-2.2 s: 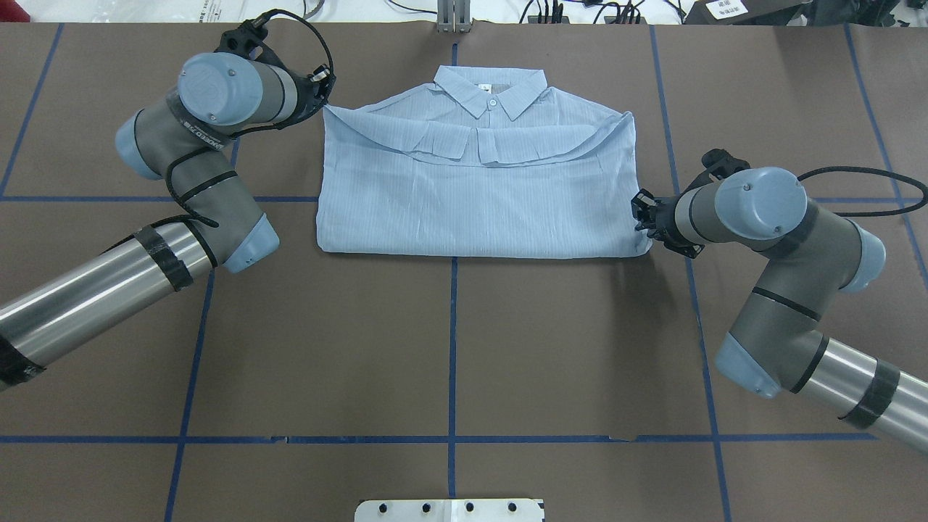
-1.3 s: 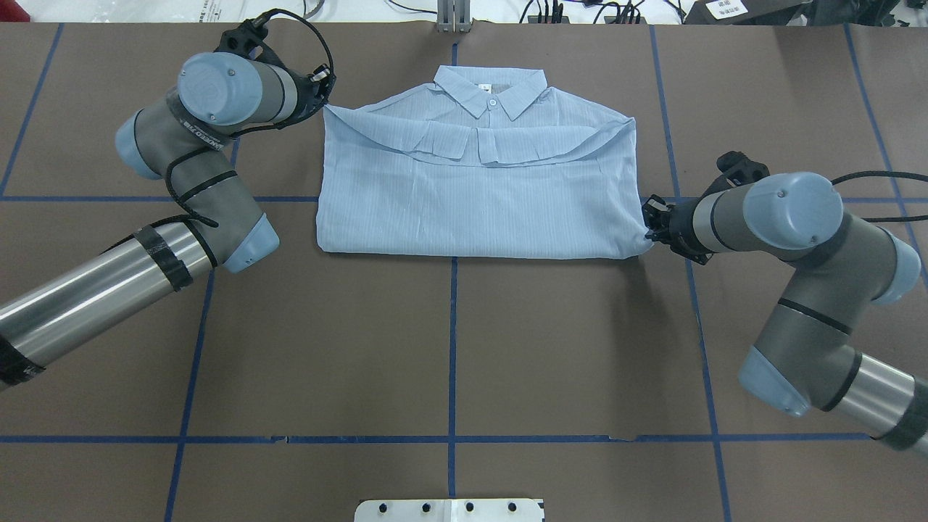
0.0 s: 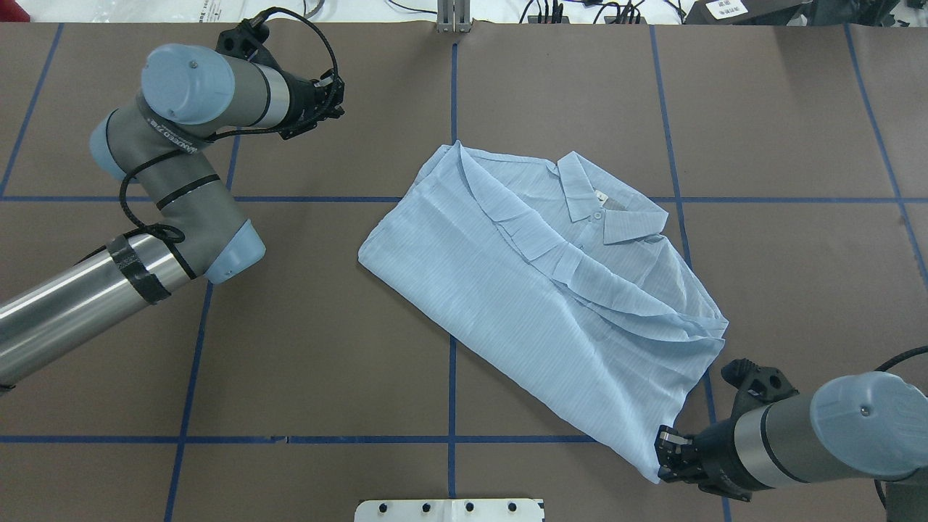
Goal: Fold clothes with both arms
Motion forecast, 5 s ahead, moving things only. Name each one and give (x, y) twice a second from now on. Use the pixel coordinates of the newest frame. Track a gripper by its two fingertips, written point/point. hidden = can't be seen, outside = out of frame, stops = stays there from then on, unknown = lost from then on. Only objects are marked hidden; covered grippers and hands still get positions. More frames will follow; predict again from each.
light blue collared shirt: (552, 289) (552, 289) (552, 289) (552, 289) (552, 289) (552, 289) (548, 286) (541, 282) (535, 278) (487, 247) (444, 215)
robot's left gripper: (338, 114)/(340, 112) (356, 175)/(368, 163) (369, 262)/(386, 244) (368, 290)/(388, 272) (376, 295)/(396, 277) (378, 291)/(398, 274) (380, 284)/(399, 267) (383, 278)/(397, 265) (375, 231)/(375, 231) (350, 129)/(350, 129) (342, 80)/(342, 80)
robot's right gripper: (663, 470)/(663, 470) (659, 434)/(701, 463) (688, 310)/(737, 346) (687, 278)/(733, 313) (686, 272)/(732, 307) (686, 272)/(732, 307) (686, 272)/(732, 307) (687, 271)/(732, 306) (685, 271)/(731, 306) (684, 270)/(729, 306) (679, 267)/(724, 302)

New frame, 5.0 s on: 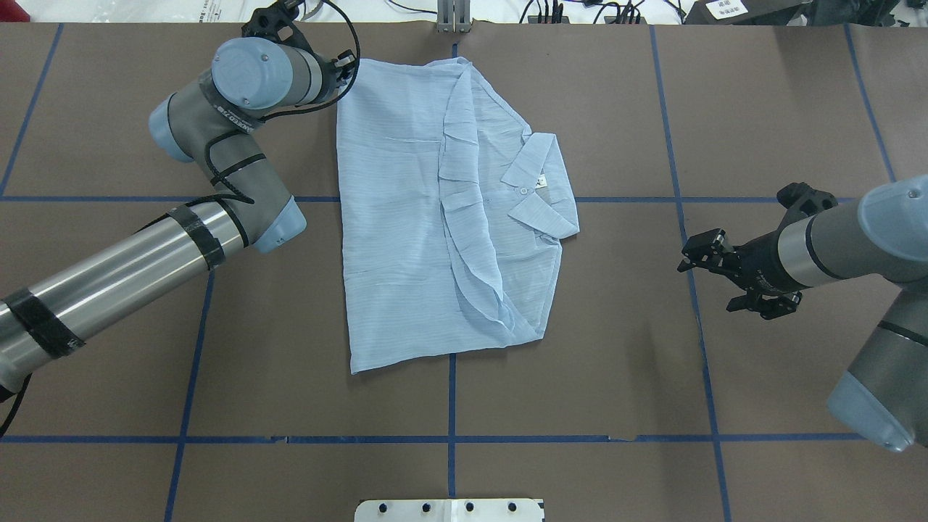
robot's left gripper: (342, 82)/(342, 81) (328, 88)/(346, 77) (281, 108)/(300, 99) (245, 124)/(265, 117) (240, 128)/(260, 120) (240, 128)/(260, 121) (243, 126)/(263, 118) (248, 122)/(267, 114) (248, 123)/(267, 114) (243, 128)/(263, 120) (242, 129)/(262, 121)
robot's right gripper: (680, 267)/(725, 303) (626, 254)/(671, 288) (522, 279)/(576, 297) (470, 296)/(524, 284) (459, 297)/(506, 272) (469, 300)/(515, 273) (509, 294)/(553, 267) (568, 296)/(613, 267) (552, 285)/(598, 258) (499, 261)/(546, 237) (495, 255)/(541, 232)

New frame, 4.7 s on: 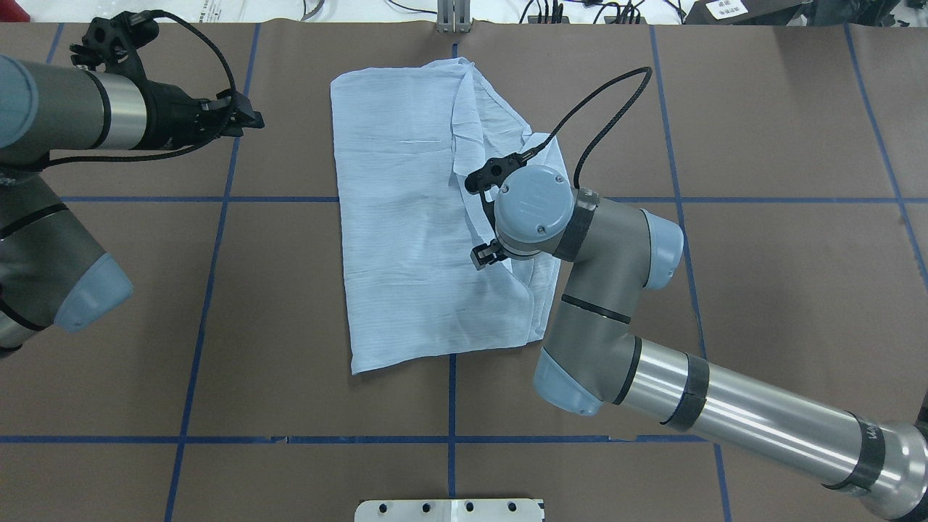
robot's left gripper: (242, 129)/(262, 120) (242, 129)/(262, 121) (243, 129)/(262, 121) (243, 128)/(263, 120) (243, 127)/(262, 119) (242, 129)/(261, 120) (242, 129)/(261, 121) (242, 129)/(261, 121) (241, 129)/(261, 121) (242, 130)/(261, 121) (268, 182)/(286, 167)
robot's right gripper: (494, 258)/(541, 235) (498, 254)/(545, 231) (545, 242)/(591, 220) (573, 244)/(622, 224) (527, 261)/(581, 269) (500, 299)/(544, 331) (509, 310)/(546, 346) (513, 314)/(544, 346) (520, 325)/(531, 336) (523, 334)/(523, 334) (522, 353)/(523, 353)

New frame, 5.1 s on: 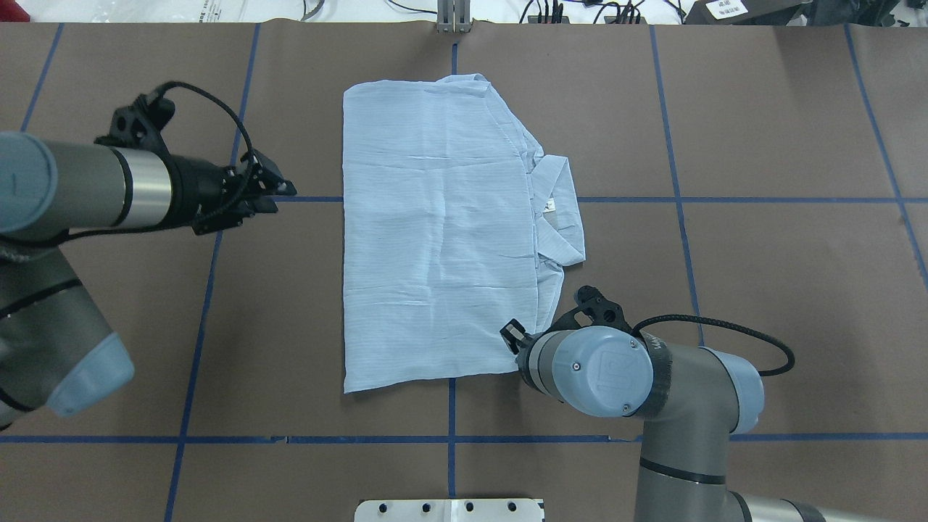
light blue collared shirt: (451, 235) (452, 238) (452, 241) (452, 241) (452, 241) (452, 241) (454, 242) (458, 234) (461, 224) (461, 207) (459, 192)
robot's left gripper: (277, 205)/(295, 189) (310, 323)/(345, 291) (323, 393)/(365, 360) (340, 400)/(371, 375) (345, 398)/(370, 378) (356, 389)/(362, 383) (362, 384)/(363, 384) (374, 376)/(375, 376) (366, 288)/(366, 287) (359, 188)/(359, 188) (355, 135)/(356, 135)
robot's right gripper: (523, 357)/(523, 358) (524, 363)/(524, 364) (528, 365)/(528, 365) (529, 365)/(529, 366) (528, 366)/(529, 366) (528, 365)/(528, 366) (528, 366)/(528, 367) (541, 368)/(541, 368) (541, 285)/(542, 285) (530, 200)/(530, 201) (514, 143)/(514, 143)

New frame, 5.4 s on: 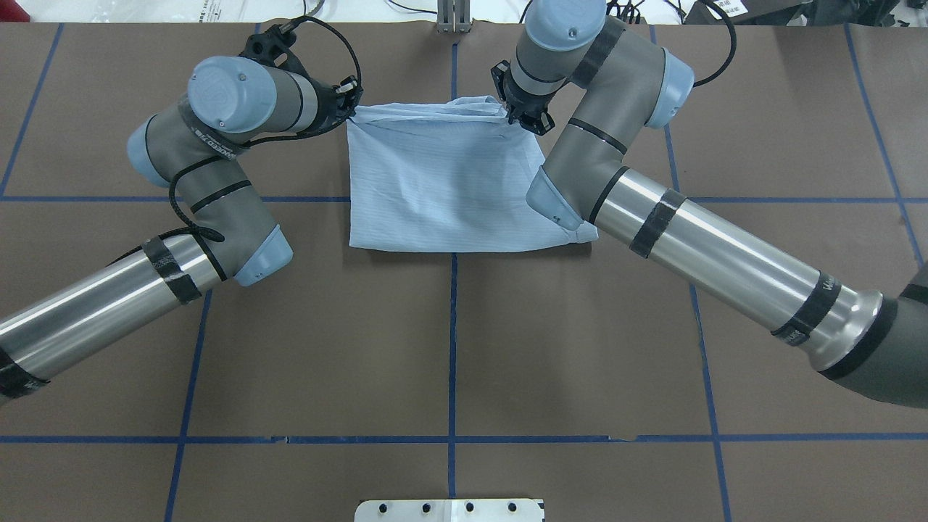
robot's left gripper: (351, 112)/(351, 112) (352, 105)/(353, 105) (348, 107)/(352, 104) (321, 104)/(358, 80) (281, 105)/(326, 92) (143, 86)/(189, 94) outside/(19, 81) outside outside outside outside
robot's right gripper: (511, 119)/(512, 119) (507, 109)/(507, 109) (502, 104)/(509, 112) (504, 79)/(539, 108) (580, 94)/(626, 113) (726, 90)/(779, 96) (878, 110)/outside outside outside outside outside

